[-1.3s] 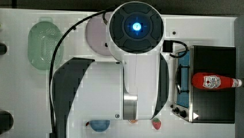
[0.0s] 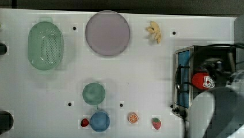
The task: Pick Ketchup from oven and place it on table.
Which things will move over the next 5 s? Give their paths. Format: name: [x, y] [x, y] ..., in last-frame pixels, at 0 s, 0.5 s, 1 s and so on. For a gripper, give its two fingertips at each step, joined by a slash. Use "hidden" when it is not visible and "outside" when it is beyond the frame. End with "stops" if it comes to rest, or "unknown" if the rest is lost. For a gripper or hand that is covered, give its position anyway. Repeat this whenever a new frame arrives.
red ketchup bottle: [215, 82] [215, 82] [215, 81] [214, 79] [218, 78] [226, 66] [185, 34] [147, 48] [123, 61] hidden [136, 70]
gripper: [213, 96]/[206, 71] [227, 98]/[226, 77] [215, 93]/[216, 74] [207, 91]/[207, 73] [212, 92]/[212, 77] [227, 84]/[225, 66] [179, 61]/[169, 42] [119, 67]/[107, 56] [132, 83]/[123, 73] [138, 84]/[131, 75] [135, 86]/[126, 74]

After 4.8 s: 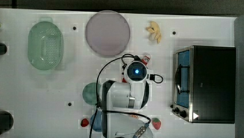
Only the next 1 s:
gripper: [137, 83]/[128, 72] [134, 89]/[124, 77] [135, 72]/[120, 55]

